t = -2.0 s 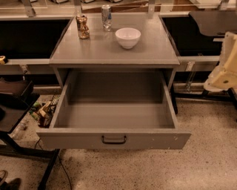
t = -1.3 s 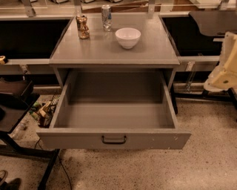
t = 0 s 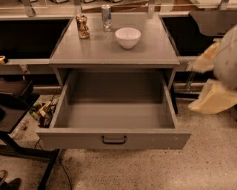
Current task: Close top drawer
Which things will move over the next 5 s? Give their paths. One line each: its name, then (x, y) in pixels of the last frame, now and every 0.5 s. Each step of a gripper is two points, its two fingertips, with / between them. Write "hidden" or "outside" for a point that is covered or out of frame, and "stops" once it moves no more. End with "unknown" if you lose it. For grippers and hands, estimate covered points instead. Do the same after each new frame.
robot gripper with yellow fingers: (193, 69)/(189, 107) (185, 98)/(183, 113) (182, 113)/(181, 118) (181, 110)/(180, 115) (178, 115)/(178, 119) (181, 131)/(181, 135) (181, 141)/(181, 145) (178, 147)/(178, 151) (174, 149)/(174, 153) (170, 150)/(170, 154) (163, 152)/(163, 156)

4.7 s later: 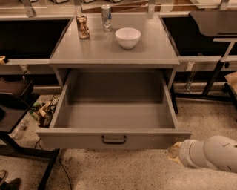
grey drawer with black handle: (115, 108) (115, 107) (115, 107) (115, 106) (115, 103) (115, 99) (115, 95) (115, 91) (115, 86) (116, 82) (116, 80)
robot gripper with yellow fingers: (168, 151)/(168, 155) (160, 152)/(160, 156) (151, 153)/(151, 157) (144, 153)/(144, 156) (141, 146)/(141, 150) (139, 140)/(138, 143) (136, 133)/(136, 137) (134, 128)/(134, 131) (132, 121)/(132, 124) (129, 112)/(129, 114) (128, 105)/(127, 108)

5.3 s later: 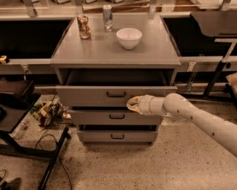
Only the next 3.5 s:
robot gripper with yellow fingers: (127, 103)/(127, 106) (128, 101)/(127, 104) (127, 100)/(127, 103) (129, 94)/(127, 115) (130, 92)/(127, 120) (129, 95)/(126, 113) (128, 102)/(127, 107) (138, 112)/(137, 116)

